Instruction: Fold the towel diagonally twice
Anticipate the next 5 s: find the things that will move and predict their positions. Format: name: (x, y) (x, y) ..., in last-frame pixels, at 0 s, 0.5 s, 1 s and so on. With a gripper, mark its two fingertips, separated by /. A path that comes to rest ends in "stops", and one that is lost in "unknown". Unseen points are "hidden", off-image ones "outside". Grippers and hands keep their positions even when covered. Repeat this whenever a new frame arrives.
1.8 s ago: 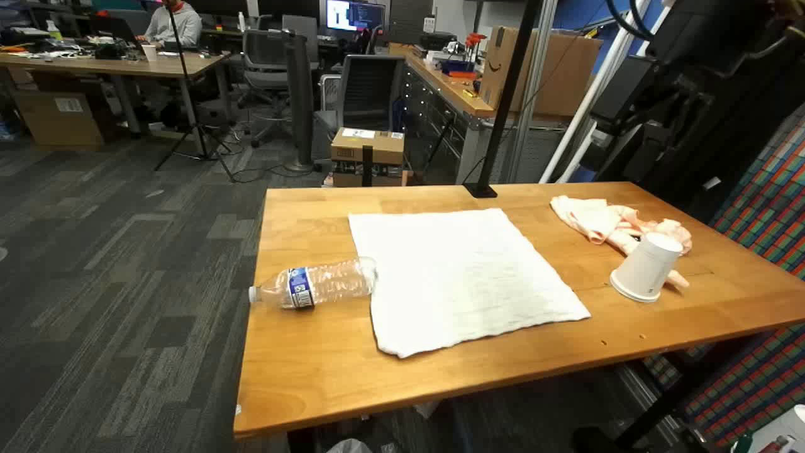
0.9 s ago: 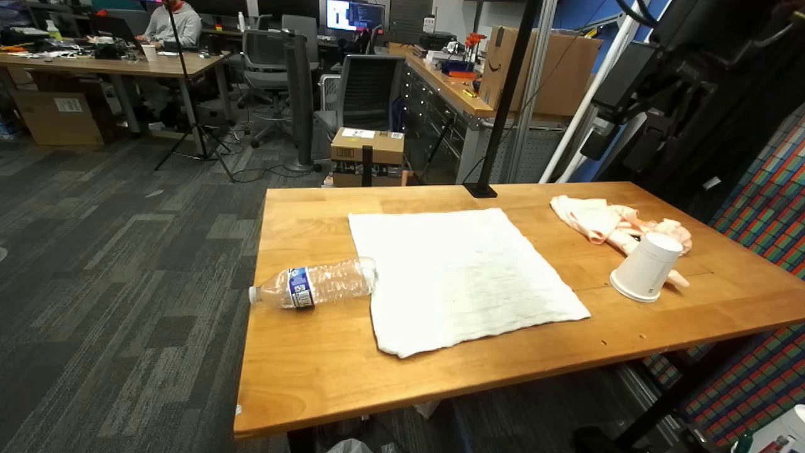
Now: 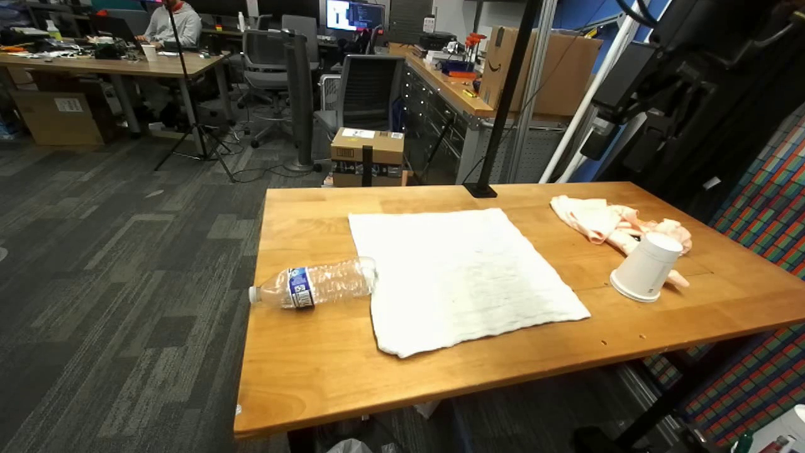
gripper: (632, 167)/(592, 159) (632, 167)/(592, 159) (631, 172)/(592, 165) (631, 173)/(591, 165) (631, 173)/(591, 165) (630, 179)/(590, 173) (617, 180)/(580, 179) (635, 184)/(608, 202) (653, 190)/(626, 209) (633, 214)/(603, 224) (619, 228)/(589, 238)

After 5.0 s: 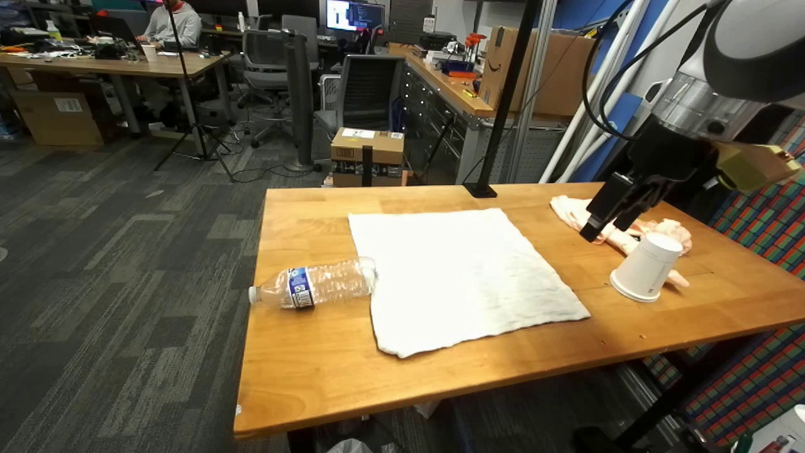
gripper: (619, 228)/(589, 238) (603, 237)/(570, 247) (586, 279)/(550, 290) (593, 300)/(555, 313) (592, 299)/(554, 313) (577, 294)/(540, 303) (576, 288)/(540, 295) (572, 293)/(547, 297) (568, 299)/(564, 300) (576, 293)/(574, 294) (515, 260)/(513, 262)

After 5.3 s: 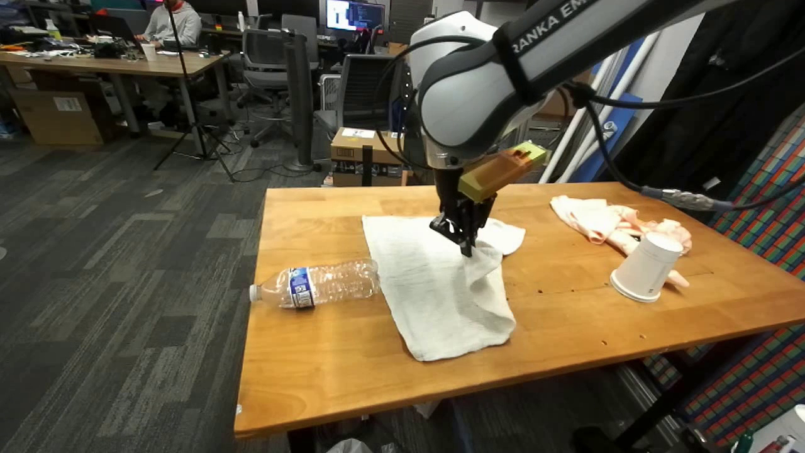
white towel: (444, 282) (432, 271) (418, 257) (408, 252) stops
gripper: (472, 252)/(470, 253) (431, 230)/(429, 230) (407, 181)/(404, 181) (385, 185)/(372, 184) (401, 174)/(365, 171) (444, 136)/(405, 133) (483, 138)/(444, 135) (533, 174)/(493, 168) (524, 187)/(486, 176) (490, 196)/(453, 184) (480, 191)/(443, 185)

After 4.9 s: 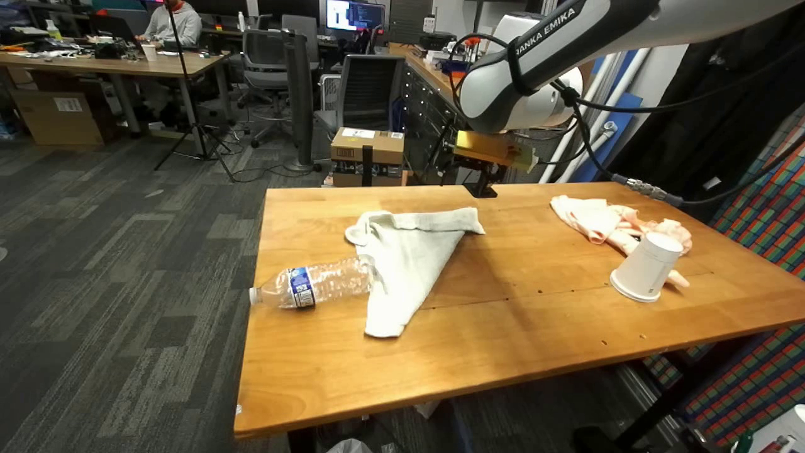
gripper: (480, 192)/(443, 185) (475, 195)/(440, 190) (475, 208)/(441, 205) (478, 221)/(444, 220) (466, 224)/(446, 223) (453, 213)/(451, 213) (459, 191)/(456, 191) (460, 170)/(456, 170) (448, 160)/(444, 161) (440, 161)/(436, 163) (419, 175)/(414, 177)

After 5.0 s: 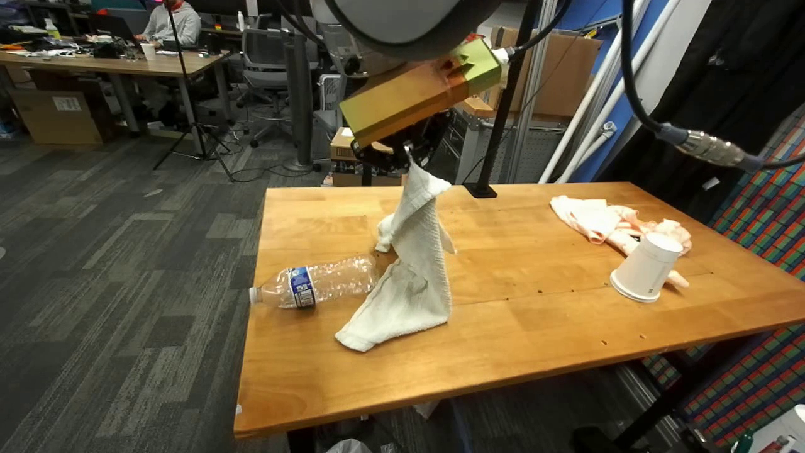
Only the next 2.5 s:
white towel: (405, 269) (383, 289) (369, 307) (364, 325) stops
clear plastic water bottle: (317, 283) (308, 289) (283, 299) (265, 306) (260, 307) (258, 307)
gripper: (419, 175)/(414, 177) (373, 212)/(368, 213) (364, 222)/(342, 224) (378, 218)/(313, 220) (361, 203)/(289, 201) (355, 189)/(285, 185)

